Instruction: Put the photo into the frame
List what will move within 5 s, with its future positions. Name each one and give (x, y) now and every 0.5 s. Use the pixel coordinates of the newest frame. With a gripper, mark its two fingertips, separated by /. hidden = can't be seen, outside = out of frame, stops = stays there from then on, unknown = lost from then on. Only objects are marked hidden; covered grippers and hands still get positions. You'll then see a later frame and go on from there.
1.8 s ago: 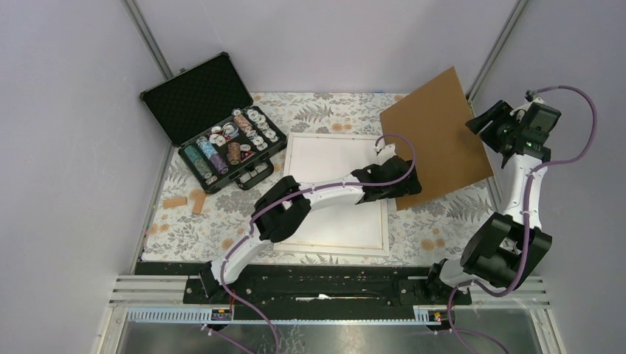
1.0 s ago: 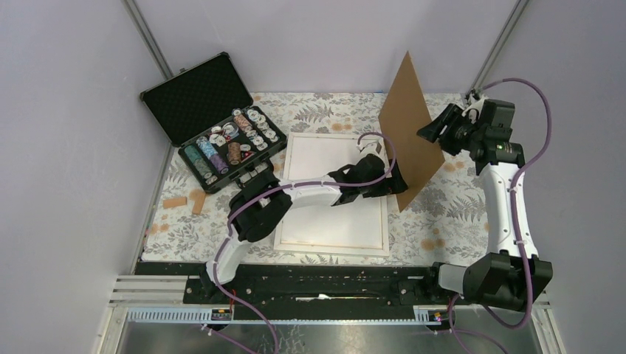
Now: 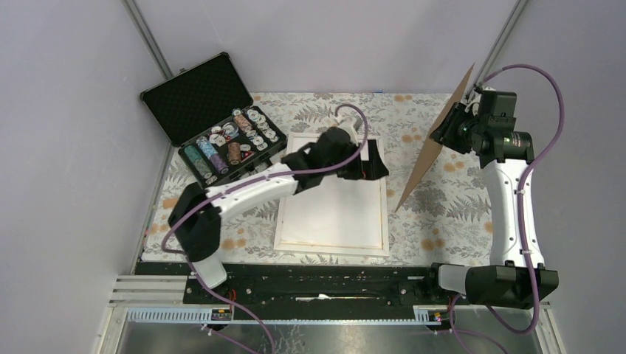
brown backing board: (433, 141) (433, 148) (442, 140) (416, 108) (370, 124) (338, 172) (336, 176) (334, 180) (332, 183) (331, 186) (333, 190)
robot's left gripper: (362, 171)/(387, 171) (354, 178)/(376, 177) (348, 167)/(370, 166) (273, 111)/(305, 111) (232, 121)/(267, 117) (235, 121)/(270, 118) (240, 122)/(274, 120) (243, 123)/(277, 121) (246, 125)/(280, 123) stops
robot's right gripper: (431, 135)/(441, 140) (427, 140)/(448, 149) (445, 151)/(445, 151) (443, 117)/(443, 117) (379, 148)/(379, 148) (364, 181)/(364, 181) (363, 188)/(363, 188) (360, 193)/(360, 193) (359, 196)/(359, 197) (357, 201)/(359, 203) (366, 190)/(387, 195)

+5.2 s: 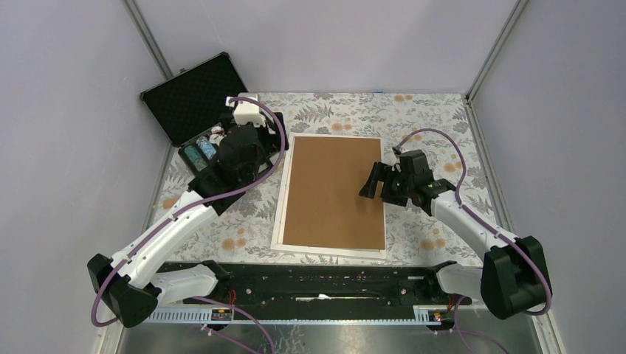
brown backing board: (335, 192) (335, 192) (335, 192) (332, 190) (332, 192) (339, 199) (351, 197) stops
white picture frame: (333, 195) (333, 195) (333, 195) (332, 194) (331, 195) (339, 202) (351, 200) stops
robot's left gripper: (249, 125)/(282, 124) (263, 161)/(292, 160) (266, 194)/(291, 188) (277, 207)/(299, 198) (275, 208)/(296, 198) (285, 215)/(305, 206) (297, 217)/(316, 209) (295, 216)/(314, 207) (295, 213)/(314, 204) stops
robot's right gripper: (360, 193)/(381, 198) (364, 195)/(382, 200) (364, 195)/(383, 199) (362, 194)/(380, 198) (359, 196)/(374, 201) (358, 177)/(381, 181) (331, 136)/(349, 141) (324, 134)/(340, 139) (321, 134)/(337, 139) (320, 137)/(334, 141) (317, 151)/(332, 156)

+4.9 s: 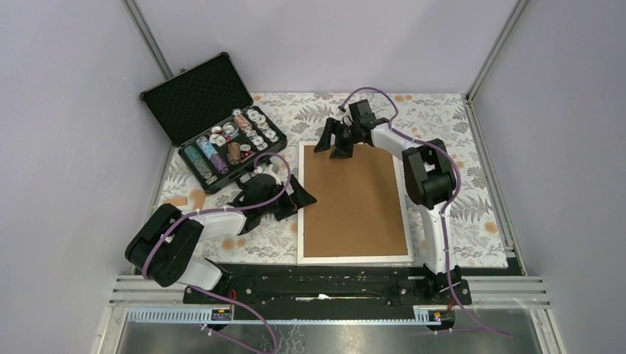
robot's left gripper: (297, 210)/(315, 200) (291, 198)/(312, 193) (328, 213)/(346, 211) (325, 203)/(344, 199) (325, 202)/(344, 198) (300, 194)/(324, 194) (289, 201)/(313, 201) stops
robot's right gripper: (316, 151)/(330, 157) (354, 160)/(375, 162) (362, 193)/(380, 200) (400, 181)/(417, 192) (405, 201)/(411, 208) (401, 192)/(413, 199) (400, 193)/(415, 200) (399, 192)/(415, 199) (392, 186)/(409, 190) (397, 184)/(414, 189) (391, 185)/(407, 189)

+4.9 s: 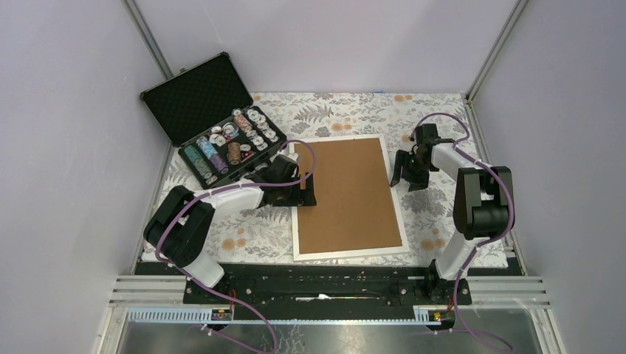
robot's right gripper: (392, 185)/(408, 189) (391, 185)/(407, 188) (383, 188)/(400, 186) (373, 187)/(392, 185) (387, 161)/(399, 164) (384, 147)/(393, 150) (383, 150)/(390, 152) (380, 151)/(389, 152) (374, 154)/(386, 152) (355, 157)/(374, 156) (400, 206)/(418, 213)

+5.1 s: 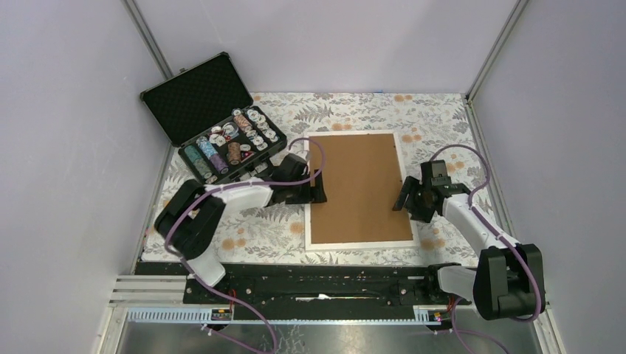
brown backing board: (357, 189) (359, 181) (362, 173) (364, 166) stops
white picture frame: (357, 190) (359, 182) (361, 174) (363, 168) stops
robot's left gripper: (305, 201)/(326, 200) (307, 175)/(332, 173) (300, 216)/(323, 214) (306, 202)/(328, 198) (305, 197)/(328, 194) (305, 197)/(328, 194) (305, 197)/(328, 194) (305, 197)/(328, 194) (303, 196)/(326, 193) (296, 191)/(320, 191) (304, 203)/(328, 203)
robot's right gripper: (394, 208)/(411, 216) (388, 193)/(404, 202) (411, 212)/(427, 228) (396, 194)/(411, 207) (411, 210)/(421, 219) (412, 216)/(420, 222) (408, 213)/(416, 219) (405, 212)/(413, 216) (399, 213)/(408, 217) (387, 177)/(411, 187) (399, 156)/(414, 163)

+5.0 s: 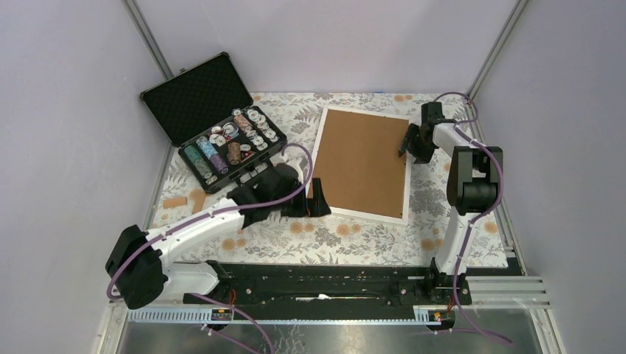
brown backing board: (361, 162) (365, 167) (367, 175) (369, 182) stops
white picture frame: (361, 164) (365, 168) (367, 176) (369, 183) stops
robot's left gripper: (305, 210)/(329, 209) (307, 221)/(332, 217) (293, 191)/(318, 186) (294, 182)/(319, 180) (292, 202)/(317, 200) (298, 203)/(322, 201) (300, 204)/(323, 201) (300, 204)/(323, 201) (300, 204)/(323, 201) (301, 205)/(323, 201) (301, 200)/(324, 195)
robot's right gripper: (401, 155)/(415, 162) (413, 165)/(415, 166) (388, 216)/(396, 224) (425, 148)/(446, 165) (440, 174)/(457, 183) (438, 174)/(452, 179) (431, 176)/(445, 179) (431, 170)/(446, 174) (429, 173)/(444, 176) (423, 174)/(438, 178) (420, 159)/(438, 165)

